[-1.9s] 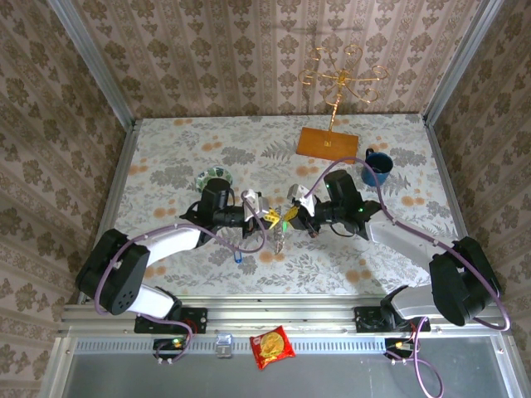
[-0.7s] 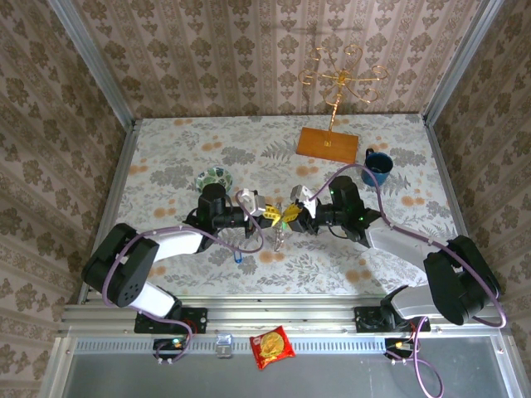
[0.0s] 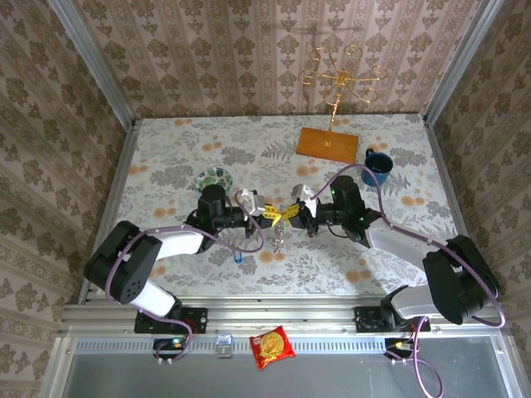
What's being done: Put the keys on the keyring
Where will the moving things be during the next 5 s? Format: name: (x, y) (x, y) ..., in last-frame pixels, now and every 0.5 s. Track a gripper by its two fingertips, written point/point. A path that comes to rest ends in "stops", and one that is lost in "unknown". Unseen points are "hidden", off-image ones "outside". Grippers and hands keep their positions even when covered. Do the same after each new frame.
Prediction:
robot's right gripper: (283, 217)/(283, 216) (283, 218)/(283, 218) (282, 221)/(283, 216) (285, 221)/(287, 215) (286, 213)/(291, 207) (287, 219)/(292, 213) (286, 220)/(287, 218) (289, 221)/(290, 220) (286, 222)/(289, 218) (286, 223)/(289, 216) (282, 220)/(283, 217)

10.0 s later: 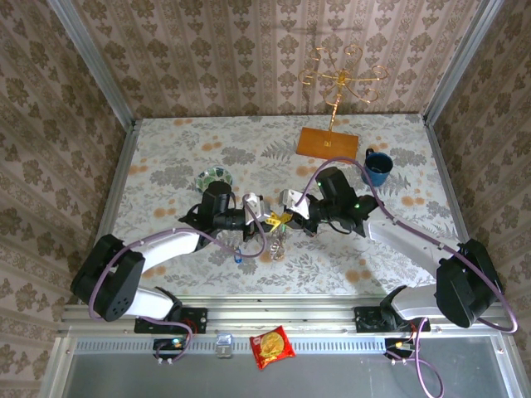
metal keyring disc with small rings: (279, 234) (279, 234) (279, 234) (278, 231) (279, 230) (279, 230) (282, 230) (286, 228) (271, 228) (267, 233) (273, 236)
robot's left gripper: (280, 221)/(280, 222) (279, 222)/(279, 222) (279, 221)/(279, 221) (279, 218)/(279, 219) (279, 216)/(279, 216) (279, 215)/(279, 216) (279, 219)/(279, 220) (268, 204)/(273, 221) (230, 177)/(246, 191) (220, 177)/(237, 188) (219, 180)/(237, 190)
robot's right gripper: (282, 221)/(282, 220) (286, 223)/(286, 223) (288, 227)/(288, 227) (286, 227)/(290, 218) (277, 228)/(281, 219) (283, 219)/(283, 218) (286, 222)/(287, 220) (289, 216)/(290, 215) (272, 215)/(272, 214) (287, 221)/(287, 220) (307, 226)/(308, 225)

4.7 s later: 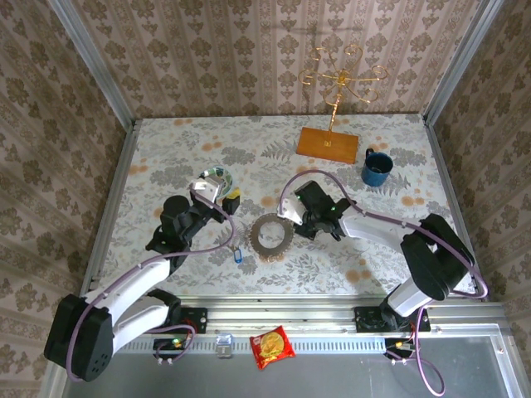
robot's left gripper: (220, 179)/(238, 189) (218, 183)/(236, 192) (217, 185)/(235, 193) (212, 187)/(230, 191) (211, 195)/(228, 196) (210, 194)/(227, 196) (210, 195)/(227, 196) (209, 195)/(226, 196) (214, 188)/(229, 193) (242, 189)/(249, 198) (262, 212)/(263, 219)
robot's right gripper: (297, 223)/(297, 222) (310, 226)/(311, 223) (305, 217)/(311, 207) (290, 237)/(297, 232) (290, 248)/(296, 243) (294, 250)/(298, 248) (298, 250)/(300, 248) (298, 249)/(298, 249) (285, 231)/(285, 230) (279, 217)/(279, 216) (274, 223)/(274, 223)

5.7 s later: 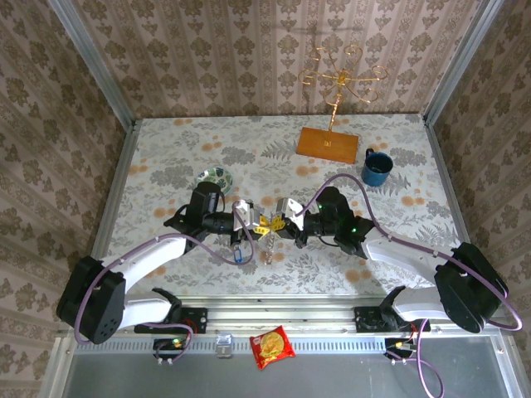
metal keyring disc with small rings: (270, 239) (273, 239) (272, 239) (272, 239) (271, 238) (271, 237) (270, 231) (254, 219) (213, 212) (184, 220) (179, 227)
robot's left gripper: (269, 225)/(269, 230) (270, 231)/(270, 231) (270, 228)/(270, 229) (270, 228)/(270, 229) (271, 224)/(271, 228) (272, 228)/(272, 228) (270, 221)/(270, 222) (254, 204)/(254, 204) (203, 196)/(204, 196) (170, 209)/(171, 209) (163, 216)/(164, 216)
robot's right gripper: (271, 227)/(271, 227) (272, 231)/(272, 230) (278, 231)/(278, 229) (277, 231)/(277, 229) (276, 230)/(276, 230) (275, 228)/(275, 228) (295, 217)/(301, 208) (276, 252)/(280, 243) (245, 254)/(252, 250) (237, 247)/(247, 248) (233, 246)/(244, 248)

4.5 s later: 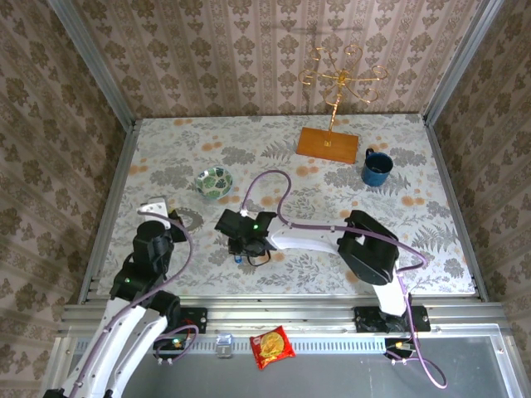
metal keyring disc with small rings: (184, 220) (179, 227) (180, 229) (180, 229) (180, 229) (173, 230) (171, 230) (173, 229) (180, 227) (215, 224) (239, 229)
key with blue tag: (236, 253) (236, 253) (236, 254) (227, 266) (211, 281) (208, 284) (206, 284) (212, 284) (228, 279) (242, 275) (242, 274)
robot's left gripper: (170, 209)/(170, 209) (163, 216)/(164, 216) (165, 218)/(165, 218) (165, 218)/(166, 218) (165, 218)/(166, 218) (156, 219)/(157, 219) (155, 219)/(155, 219) (154, 219)/(155, 219) (167, 215)/(168, 215) (206, 207)/(206, 208) (237, 216)/(237, 216)
robot's right gripper: (237, 247)/(247, 248) (234, 246)/(244, 248) (238, 244)/(245, 246) (239, 247)/(242, 248) (236, 249)/(243, 250) (216, 278)/(220, 268) (209, 284)/(212, 274) (211, 283)/(213, 279) (235, 268)/(236, 268) (285, 250)/(286, 250) (287, 237)/(287, 237)

